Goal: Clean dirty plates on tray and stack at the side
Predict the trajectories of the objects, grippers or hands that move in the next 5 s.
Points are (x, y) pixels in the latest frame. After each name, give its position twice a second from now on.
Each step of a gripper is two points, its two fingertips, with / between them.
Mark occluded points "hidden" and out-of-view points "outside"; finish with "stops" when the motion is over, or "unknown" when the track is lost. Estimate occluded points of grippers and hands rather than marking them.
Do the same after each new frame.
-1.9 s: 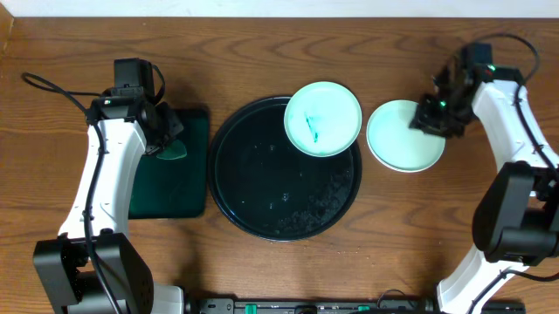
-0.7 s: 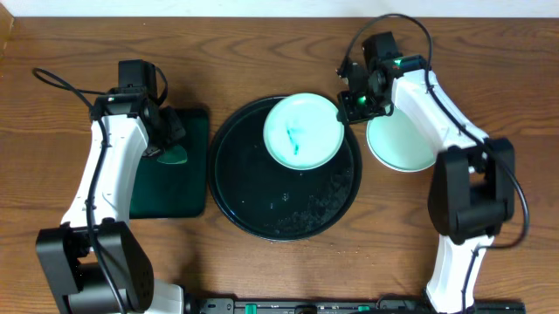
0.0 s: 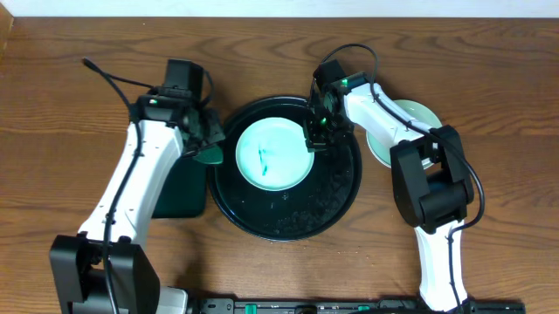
mint plate with green smear: (274, 154) (274, 154) (273, 154) (273, 154) (272, 153) (271, 154) (271, 154) (271, 154) (271, 154) (280, 140) (287, 123)
green sponge: (208, 153) (256, 164) (254, 165) (251, 166) (263, 164) (254, 167) (248, 164) (245, 159) (214, 146) (166, 149) (164, 149)
robot's left gripper: (205, 136)/(208, 135) (259, 153)/(261, 153) (265, 146)/(268, 146) (253, 150)/(255, 150) (275, 154)/(277, 154) (249, 157)/(251, 157) (273, 150)/(275, 151) (239, 148)/(242, 148) (210, 130)/(212, 129) (158, 136)/(161, 135) (157, 136)/(159, 134)
robot's right gripper: (310, 150)/(310, 150) (310, 150)/(310, 150) (309, 150)/(309, 150) (307, 149)/(307, 149) (307, 149)/(307, 149) (306, 149)/(306, 149) (306, 149)/(306, 149) (306, 149)/(306, 149) (307, 149)/(307, 149) (313, 122)/(313, 122) (311, 115)/(311, 115)

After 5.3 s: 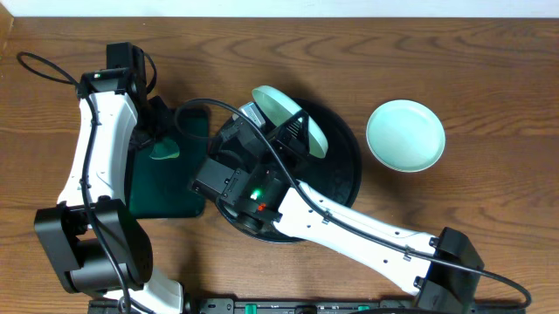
mint plate with green smear: (290, 121) (292, 130) (368, 125) (409, 128) (404, 134) stops
green sponge: (164, 148) (164, 148) (162, 148) (160, 149) (159, 161) (161, 166) (162, 161) stops
robot's left gripper: (157, 136)/(159, 134) (157, 135)/(159, 134) (156, 135)/(159, 134) (157, 135)/(160, 134) (154, 144)/(157, 144) (151, 171)/(180, 165) (134, 145)/(167, 137) stops
robot's right gripper: (304, 113)/(304, 113) (311, 127)/(311, 127) (448, 107)/(448, 107) (439, 139)/(445, 143) (428, 109)/(457, 122) (423, 109)/(453, 118) (413, 107)/(450, 106) (436, 134)/(496, 130) (425, 144)/(482, 137) (402, 181)/(450, 174) (402, 181)/(451, 174)

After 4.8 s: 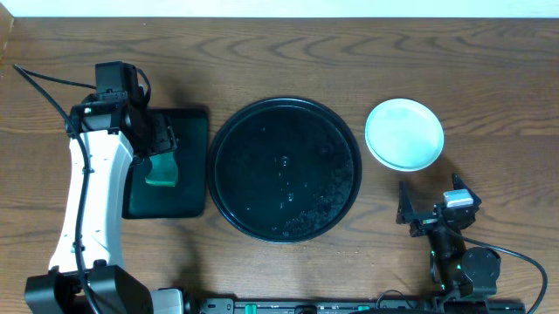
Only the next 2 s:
robot's left gripper: (134, 145)/(167, 138) (134, 146)/(167, 139) (111, 117)/(149, 107) (132, 171)/(167, 163) (139, 181)/(174, 175)

